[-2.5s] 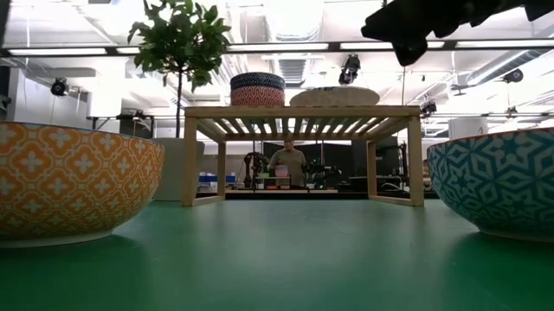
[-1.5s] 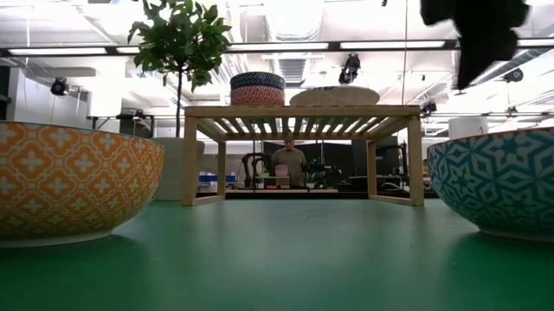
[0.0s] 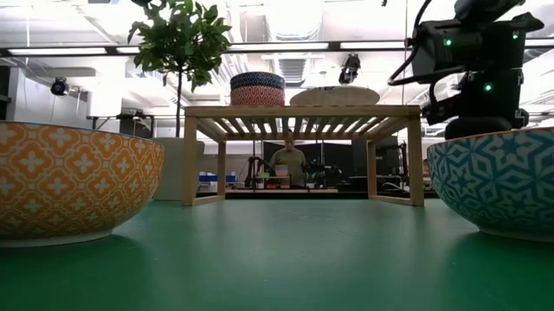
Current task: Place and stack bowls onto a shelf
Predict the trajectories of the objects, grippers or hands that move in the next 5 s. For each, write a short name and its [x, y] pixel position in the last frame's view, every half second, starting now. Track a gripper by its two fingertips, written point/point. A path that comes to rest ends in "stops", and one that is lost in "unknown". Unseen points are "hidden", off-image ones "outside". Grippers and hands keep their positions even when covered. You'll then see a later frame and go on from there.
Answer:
white plate with patterned rim: hidden hidden hidden [445, 90] [370, 30] [308, 0] [338, 42] [339, 75] [338, 85] [338, 92] [338, 95]
robot's right gripper: [485, 185]/[490, 181] [484, 185]/[485, 185] [472, 127]/[472, 127] [440, 40]/[440, 41] outside outside [357, 30]/[357, 30] [345, 69]/[345, 69] [347, 74]/[346, 72] [347, 73]/[346, 71] [348, 55]/[349, 56]

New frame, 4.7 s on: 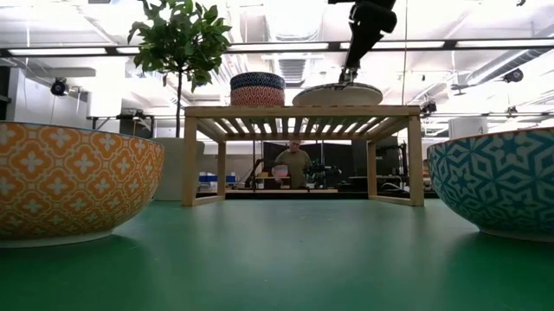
orange patterned bowl: [59, 182] [59, 182] [59, 182] [59, 182] [59, 182] [59, 182] [59, 182] [53, 161] [57, 78] [138, 29] [197, 7]
robot's left gripper: outside outside outside [129, 30]/[129, 30] [108, 77]/[100, 69] [103, 145]/[88, 137] [105, 168]/[93, 163] [98, 176]/[95, 175] [104, 124]/[104, 124] [164, 36]/[164, 36] [205, 18]/[205, 18]
robot's right gripper: [348, 68]/[348, 66] [347, 51]/[347, 51] [359, 29]/[359, 30] [364, 20]/[364, 20] [365, 19]/[365, 19] [364, 19]/[364, 19] [363, 23]/[363, 24] [361, 32]/[361, 32] [359, 29]/[359, 30] [360, 31]/[360, 31] [357, 35]/[357, 35]

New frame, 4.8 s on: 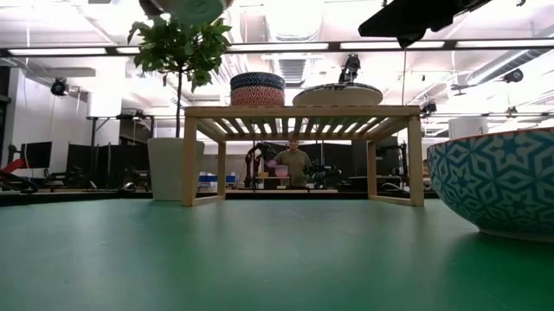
orange patterned bowl: [187, 0] [212, 18] [236, 36] [249, 53] [250, 62] [250, 66] [252, 71] [254, 76] stops
robot's left gripper: [191, 11]/[191, 11] [209, 38]/[209, 38] [227, 39]/[227, 39] [237, 55]/[237, 55] [237, 61]/[237, 61] [236, 62]/[236, 61] [239, 62]/[240, 62] [239, 76]/[240, 76] [240, 76]/[240, 76] [237, 73]/[243, 71] [234, 18]/[238, 12]
robot's right gripper: [360, 31]/[360, 31] [357, 56]/[357, 56] [360, 60]/[360, 60] [363, 65]/[363, 65] [363, 65]/[363, 65] [363, 65]/[363, 65] [363, 66]/[363, 66] [365, 69]/[365, 69] [365, 69]/[365, 69] [365, 69]/[365, 69] [349, 39]/[349, 39]

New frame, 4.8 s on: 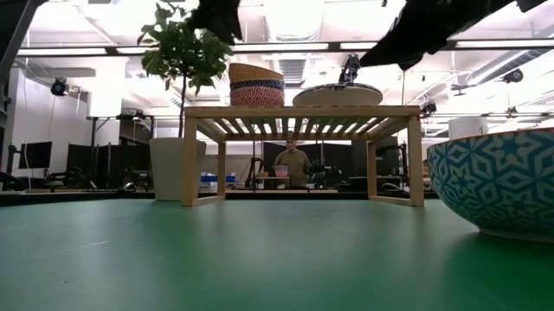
robot's left gripper: [233, 44]/[239, 40] outside [224, 10]/[224, 9] [218, 36]/[218, 36] [225, 66]/[225, 66] [230, 79]/[230, 79] [224, 59]/[224, 59] [235, 54]/[235, 54] [232, 65]/[232, 65] stops
robot's right gripper: [361, 62]/[361, 62] [332, 10]/[332, 10] [317, 33]/[317, 33] [302, 41]/[302, 41] [292, 53]/[292, 53] [293, 61]/[293, 61] [292, 50]/[292, 50] [280, 59]/[280, 59] [274, 71]/[274, 71] [274, 74]/[274, 74] [278, 71]/[278, 71]

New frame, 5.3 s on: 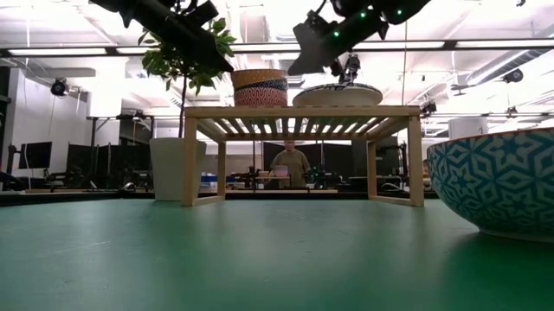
robot's left gripper: [230, 68]/[230, 68] [231, 67]/[231, 67] [231, 67]/[231, 67] [231, 67]/[231, 67] [231, 66]/[231, 66] [231, 66]/[231, 66] [231, 52]/[231, 52] [239, 58]/[239, 58] [236, 62]/[236, 62] [227, 59]/[227, 59] [220, 75]/[220, 75]
robot's right gripper: [289, 70]/[289, 70] [289, 83]/[289, 83] [286, 73]/[286, 73] [284, 63]/[284, 63] [280, 72]/[280, 72] [282, 77]/[282, 77] [286, 86]/[286, 86] [288, 79]/[288, 79] [286, 74]/[286, 74] stops

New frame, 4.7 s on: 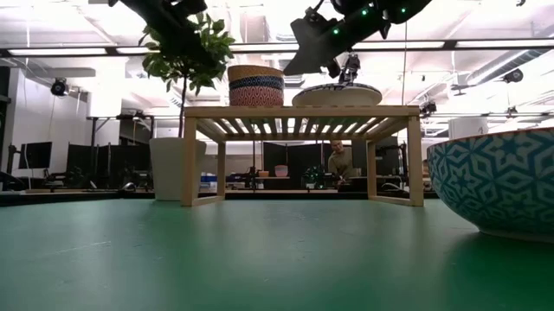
robot's left gripper: [215, 64]/[215, 64] [225, 78]/[225, 78] [227, 79]/[227, 79] [227, 79]/[227, 79] [221, 72]/[221, 72] [229, 57]/[229, 57] [229, 67]/[229, 67] [228, 65]/[228, 65] [222, 61]/[222, 61] stops

